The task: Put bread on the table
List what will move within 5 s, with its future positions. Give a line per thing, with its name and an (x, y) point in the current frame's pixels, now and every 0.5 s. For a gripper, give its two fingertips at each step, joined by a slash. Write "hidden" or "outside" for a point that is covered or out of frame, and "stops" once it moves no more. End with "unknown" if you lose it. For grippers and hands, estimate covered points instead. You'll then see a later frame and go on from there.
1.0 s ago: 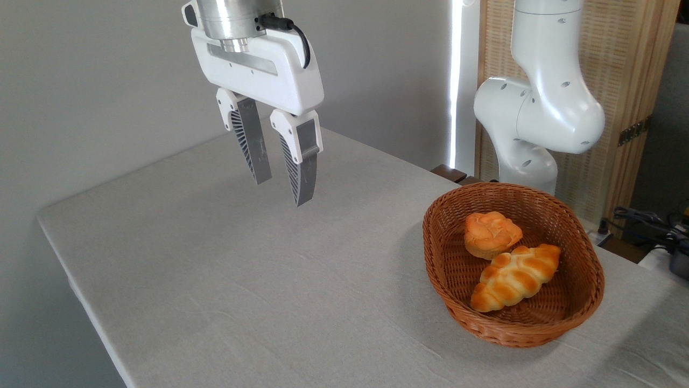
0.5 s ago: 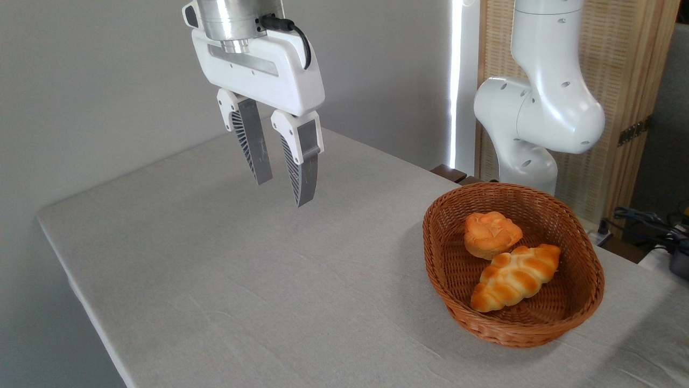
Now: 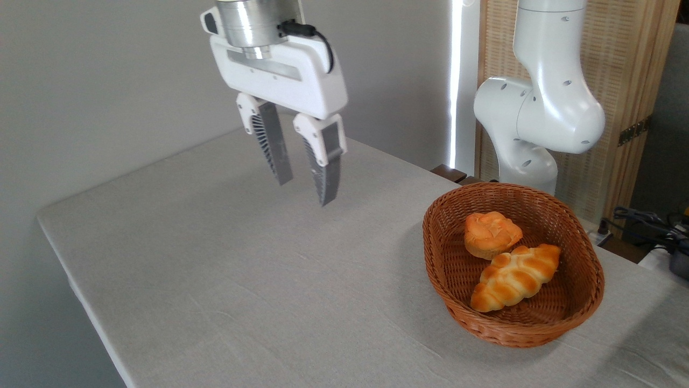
long braided bread: (515, 277) (515, 277) (515, 277) (515, 277) (515, 277) (514, 278) (514, 278) (518, 268) (474, 225) (329, 220) (249, 237)
robot gripper: (285, 182)/(327, 203) (397, 186)/(448, 212) (475, 223)/(527, 249) (488, 262)/(543, 290) (484, 268)/(537, 297) (487, 272)/(531, 295) (490, 275)/(524, 293) (501, 261)/(526, 275) (457, 218)/(475, 228) (316, 213)/(325, 223) (235, 228)/(246, 243)

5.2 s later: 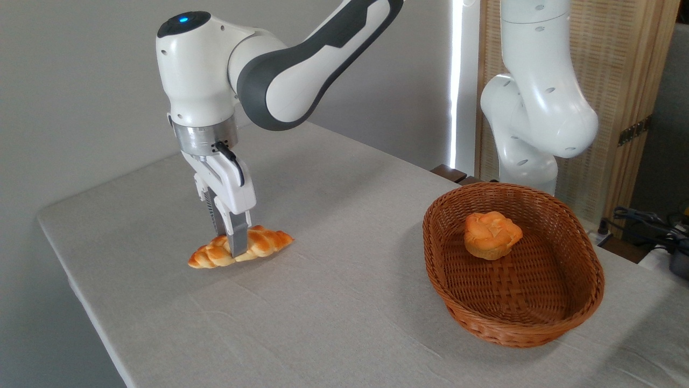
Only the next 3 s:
long braided bread: (240, 247) (238, 259) (236, 271) stops
robot gripper: (224, 236)/(239, 254) (215, 234)/(235, 255) (206, 231)/(230, 256) (228, 204)/(256, 229) (256, 170)/(289, 195) (253, 174)/(291, 197) (249, 175)/(287, 199)

